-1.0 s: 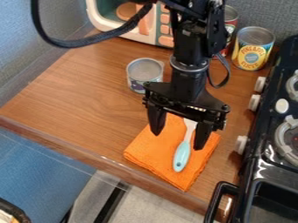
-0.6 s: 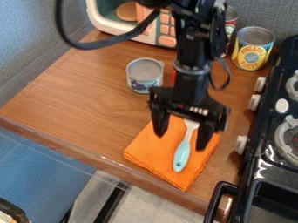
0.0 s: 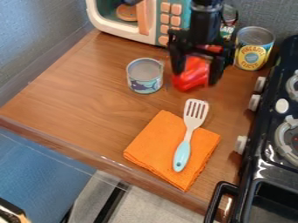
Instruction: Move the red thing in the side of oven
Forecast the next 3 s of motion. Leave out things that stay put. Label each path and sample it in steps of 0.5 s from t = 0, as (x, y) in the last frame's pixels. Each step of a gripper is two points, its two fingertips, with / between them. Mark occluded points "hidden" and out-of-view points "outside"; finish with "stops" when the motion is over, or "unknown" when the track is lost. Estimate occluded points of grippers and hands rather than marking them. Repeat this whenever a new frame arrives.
red toy bell pepper: (190, 74) (190, 73) (189, 72) (189, 63) (143, 32) (103, 38) (84, 48)
black robot gripper: (177, 75)/(212, 86) (173, 64)/(203, 76) (172, 73)/(200, 84) (173, 65)/(201, 75) (130, 35)/(157, 41) (90, 42)/(116, 47) (71, 52)/(97, 56)

